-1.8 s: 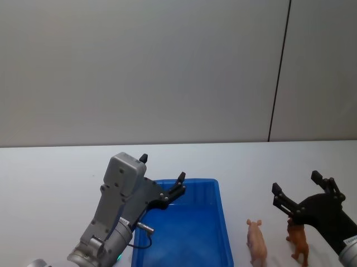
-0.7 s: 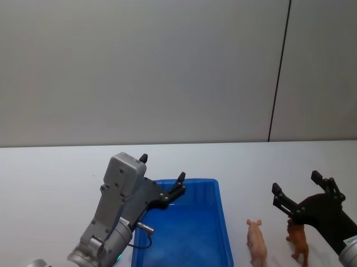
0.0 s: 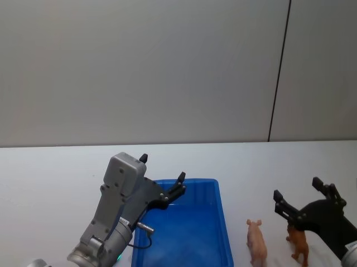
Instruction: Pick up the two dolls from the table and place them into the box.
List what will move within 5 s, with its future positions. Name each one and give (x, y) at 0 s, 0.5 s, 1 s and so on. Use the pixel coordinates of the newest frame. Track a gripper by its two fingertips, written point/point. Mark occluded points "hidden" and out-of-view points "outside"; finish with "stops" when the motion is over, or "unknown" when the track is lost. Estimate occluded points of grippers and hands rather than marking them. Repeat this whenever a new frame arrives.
brown toy lion: (298, 237) (298, 237) (298, 237) (298, 237) (296, 235) (294, 221) (276, 196) (238, 181) (192, 198) (169, 222) (169, 222)
robot's right gripper: (277, 195)/(313, 182) (284, 217)/(320, 203) (293, 230)/(328, 218) (289, 240)/(321, 230) (288, 244)/(306, 239) (291, 233)/(302, 230) (277, 204)/(287, 200) (233, 188)/(243, 183) (190, 201)/(204, 192) (181, 210)/(207, 194) (210, 212)/(239, 195)

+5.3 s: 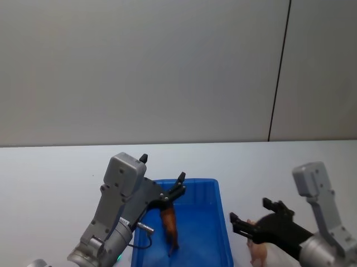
pink toy pig: (257, 243) (257, 243) (257, 243) (255, 239) (256, 226) (239, 198) (216, 204) (197, 231) (194, 237) stops
robot's left gripper: (145, 155)/(181, 173) (145, 155)/(181, 173) (145, 155)/(181, 173) (145, 155)/(181, 173) (145, 155)/(181, 173) (145, 155)/(181, 173) (145, 155)/(181, 173) (145, 155)/(181, 173) (145, 155)/(181, 173) (140, 158)/(176, 175) (101, 179)/(139, 194)
robot's right gripper: (233, 217)/(264, 203) (249, 238)/(280, 225) (246, 254)/(276, 242) (249, 252)/(265, 245) (253, 239)/(265, 234) (239, 209)/(251, 203) (205, 202)/(220, 194) (191, 209)/(218, 194) (215, 212)/(244, 196) (231, 216)/(261, 199) (236, 217)/(266, 200)

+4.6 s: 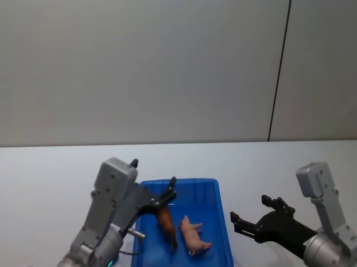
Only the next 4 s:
round blue toy: (108, 253) (108, 253) (108, 253) (108, 253) (108, 253) (110, 248) (124, 226) (138, 204) (147, 190)
robot's left gripper: (135, 160)/(171, 178) (91, 186)/(130, 200) (77, 207)/(114, 223) (79, 225)/(115, 238) (83, 236)/(118, 247) (92, 243)/(119, 252) (99, 234)/(116, 240) (113, 195)/(127, 202) (148, 169)/(175, 186)

